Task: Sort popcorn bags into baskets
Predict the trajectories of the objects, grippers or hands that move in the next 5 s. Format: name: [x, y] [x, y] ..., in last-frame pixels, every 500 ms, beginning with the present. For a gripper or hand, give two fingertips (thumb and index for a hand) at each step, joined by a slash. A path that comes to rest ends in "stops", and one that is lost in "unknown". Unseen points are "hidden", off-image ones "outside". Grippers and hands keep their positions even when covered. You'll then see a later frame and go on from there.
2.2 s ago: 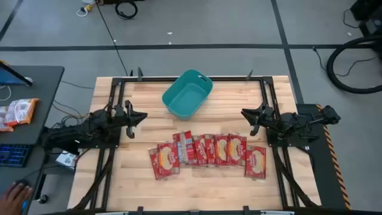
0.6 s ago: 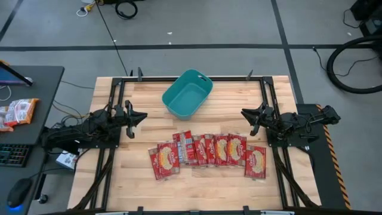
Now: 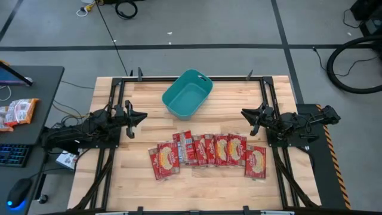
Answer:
red popcorn bag: [168, 158] [168, 158] [168, 158] [168, 158] [168, 158] [168, 158] [168, 158] [168, 158] [167, 157] [170, 148] [179, 126]
robot's left gripper: [148, 114]/[148, 115] [146, 111]/[146, 112] [147, 111]/[147, 112] [160, 134]/[160, 135] [167, 150]/[166, 158] [175, 157]/[174, 166] [181, 165]/[181, 173] [182, 168]/[181, 179] [176, 167]/[176, 172] [176, 170]/[176, 170] [182, 141]/[182, 141]
robot's right gripper: [241, 112]/[242, 110] [242, 110]/[243, 108] [246, 105]/[247, 103] [239, 113]/[240, 111] [235, 119]/[235, 116] [232, 122]/[232, 119] [229, 123]/[229, 120] stops

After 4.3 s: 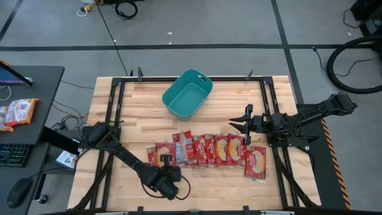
red popcorn bag: [166, 157] [175, 135] [185, 113] [194, 91] [189, 92] [184, 93] hidden [187, 91] [186, 90] [186, 90] [187, 92]
hand on the left: outside outside outside outside outside outside outside [152, 206]/[159, 195] [157, 200]/[168, 190] [160, 198]/[173, 190] [159, 201]/[170, 193]
robot's left gripper: [174, 171]/[174, 171] [179, 154]/[179, 154] [194, 122]/[194, 122] [199, 87]/[199, 88] [194, 74]/[194, 74] [188, 86]/[188, 87] [184, 96]/[184, 96] [193, 84]/[193, 84] [192, 83]/[192, 83] [197, 86]/[197, 86] [193, 94]/[193, 94]

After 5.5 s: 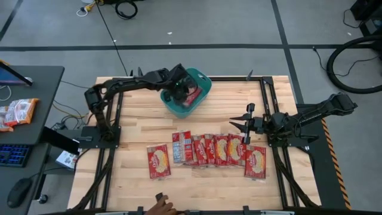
red popcorn bag with white label: [183, 148] [183, 148] [183, 148] [183, 148] [183, 148] [182, 148] [181, 148] [181, 149] [185, 129] [187, 104] [179, 88]
robot's left gripper: [189, 93]/[187, 94] [195, 110]/[194, 114] [184, 143]/[183, 147] [182, 152]/[183, 161] [184, 159]/[185, 168] [184, 158]/[184, 166] [182, 160]/[182, 161] [183, 157]/[183, 157] [185, 131]/[185, 131] [193, 103]/[193, 103] [182, 90]/[182, 90]
robot's right gripper: [229, 122]/[230, 119] [230, 114]/[231, 111] [230, 109]/[231, 106] [229, 107]/[230, 104] [228, 112]/[229, 109] [228, 114]/[228, 111] stops

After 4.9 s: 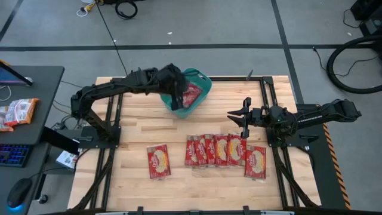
red popcorn bag with white label: [181, 88] [173, 88] [177, 94] [182, 98] [184, 100] stops
hand on the left: outside outside [135, 213]/[140, 208] [143, 210]/[150, 199] outside outside outside outside outside outside outside
robot's left gripper: [186, 91]/[186, 91] [175, 92]/[175, 92] [176, 96]/[176, 96] [184, 92]/[184, 93] [190, 81]/[188, 89] [189, 126]/[187, 133] [170, 157]/[170, 165] [159, 163]/[162, 169] [155, 173]/[157, 181] [157, 174]/[159, 181] [158, 176]/[159, 176]

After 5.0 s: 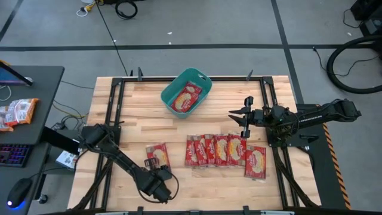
red popcorn bag: [158, 159] [171, 146] [183, 132] [193, 117] [191, 100] [190, 83] [183, 91] [183, 97] stops
robot's left gripper: [158, 176]/[159, 176] [164, 168]/[164, 168] [176, 138]/[176, 138] [191, 108]/[191, 108] [192, 79]/[192, 79] [191, 73]/[191, 73] [178, 92]/[177, 92] [179, 99]/[176, 105] [194, 123]/[190, 129] [202, 141]/[197, 146] [201, 147]/[196, 151]

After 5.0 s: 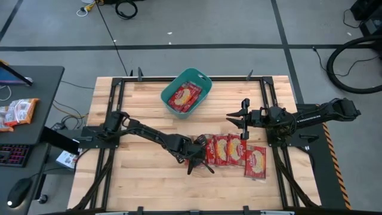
red popcorn bag: [200, 150] [204, 149] [203, 141] [202, 114] [196, 104] [190, 100] [183, 95] stops
robot's left gripper: [201, 147]/[196, 151] [199, 148]/[199, 148] [196, 140]/[196, 140] [196, 112]/[196, 112] [185, 93]/[185, 93] [180, 95]/[180, 95] [179, 93]/[179, 93] [184, 92]/[187, 96] [202, 122]/[201, 127] [192, 144]/[187, 148] [191, 147]/[183, 149]

